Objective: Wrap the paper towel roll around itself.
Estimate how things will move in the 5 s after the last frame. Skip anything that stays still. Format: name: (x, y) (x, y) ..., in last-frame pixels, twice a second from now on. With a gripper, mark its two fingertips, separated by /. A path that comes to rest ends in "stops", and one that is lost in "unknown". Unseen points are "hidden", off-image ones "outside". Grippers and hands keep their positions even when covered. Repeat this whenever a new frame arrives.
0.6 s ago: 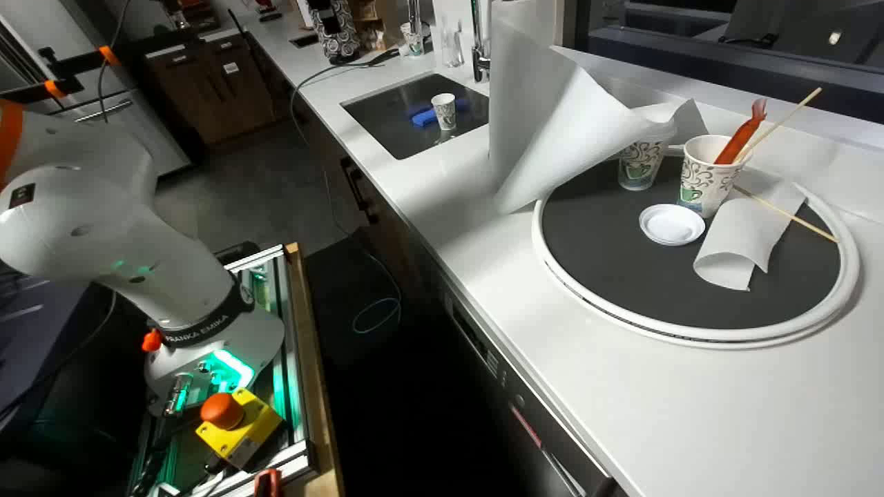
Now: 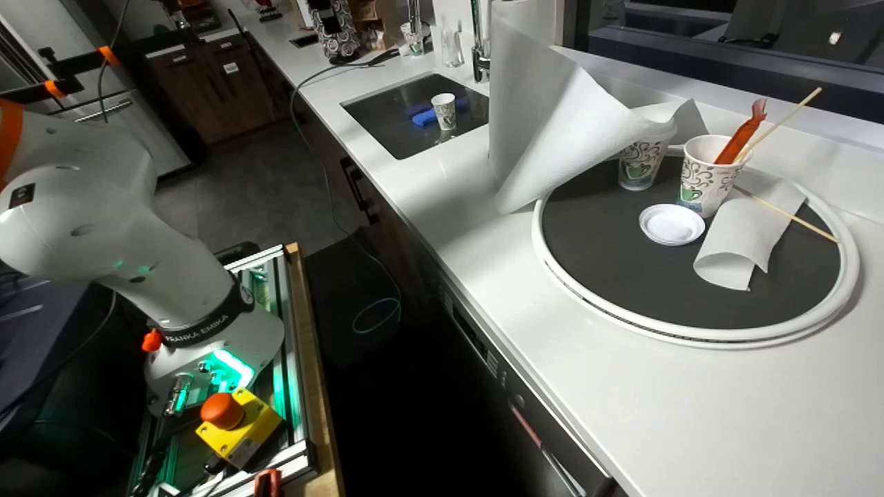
white paper towel roll: (547, 105) (547, 105) (547, 105) (547, 105) (547, 105) (547, 105) (547, 105) (547, 105) (547, 105) (552, 96) (559, 83)
black robot gripper: outside outside outside (544, 36)/(529, 10) (567, 57)/(554, 27) (609, 95)/(602, 59) (627, 113)/(624, 79) (625, 112)/(624, 87) (622, 112)/(624, 96) outside outside

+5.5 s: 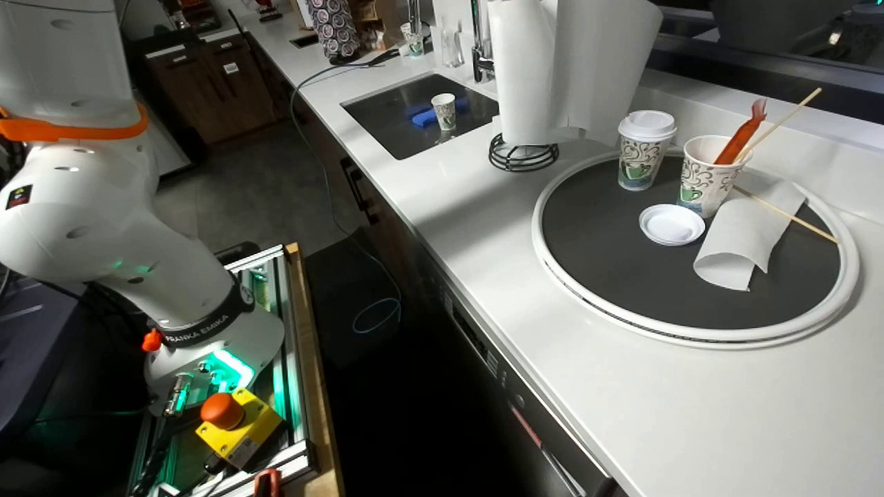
white paper towel roll: (547, 70) (539, 70) (536, 71) (537, 72) (538, 72) (539, 72) (528, 72) (517, 74) (507, 78) (499, 80) (499, 80)
black wire paper towel holder: (522, 116) (522, 116) (522, 116) (522, 116) (522, 116) (522, 116) (521, 116) (513, 116) (504, 117) stops

